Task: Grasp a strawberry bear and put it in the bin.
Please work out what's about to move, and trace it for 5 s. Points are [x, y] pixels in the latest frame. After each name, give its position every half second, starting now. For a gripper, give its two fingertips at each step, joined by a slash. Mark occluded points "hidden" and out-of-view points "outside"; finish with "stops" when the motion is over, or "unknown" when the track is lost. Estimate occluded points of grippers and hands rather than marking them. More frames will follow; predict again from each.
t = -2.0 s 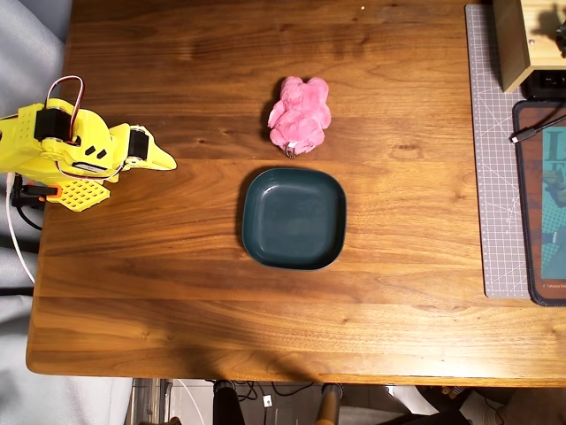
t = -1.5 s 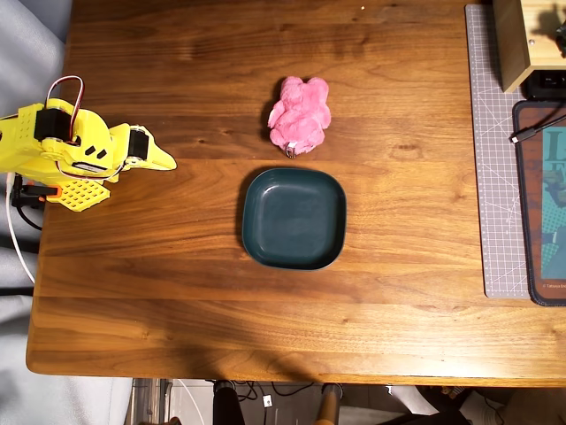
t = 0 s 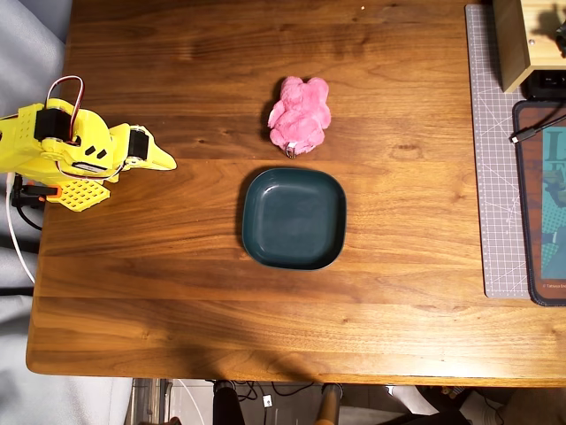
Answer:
pink plush bear: [300, 115] [300, 115] [300, 115] [300, 115] [300, 115] [300, 115] [300, 115] [302, 115] [305, 115] [296, 117] [299, 102]
yellow robot gripper: [172, 166]/[176, 165] [172, 165]/[176, 163] [180, 146]/[183, 143] [218, 120]/[230, 114] [247, 109]/[296, 87] [266, 127]/[327, 106] [264, 117]/[322, 95] [267, 118]/[325, 98] [274, 125]/[333, 111] [277, 123]/[306, 116] [284, 107]/[307, 101]

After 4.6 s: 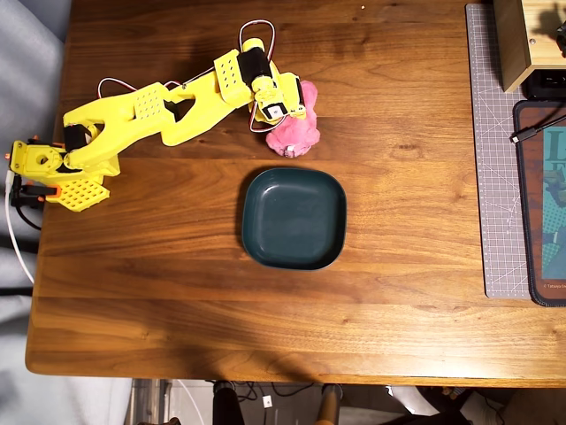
pink plush bear: [294, 117] [300, 98] [265, 109] [252, 126] [272, 151] [292, 177] [308, 197] [306, 217] [291, 227] stops
yellow robot gripper: [278, 122]/[299, 117] [286, 104]/[309, 97] [251, 117]/[272, 113] [238, 135]/[257, 132] [257, 158]/[278, 157] [277, 182]/[298, 182] [287, 193]/[318, 195] [287, 196]/[322, 200] [256, 180]/[275, 180] [192, 145]/[206, 140] [181, 169]/[196, 166]

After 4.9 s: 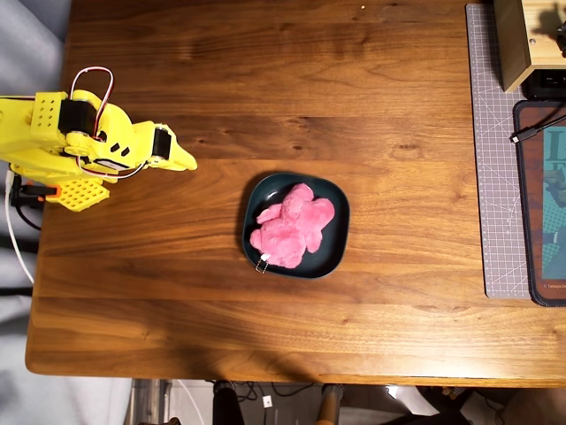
yellow robot gripper: [182, 168]/[196, 166] [174, 170]/[193, 166] [172, 170]/[175, 169] stops

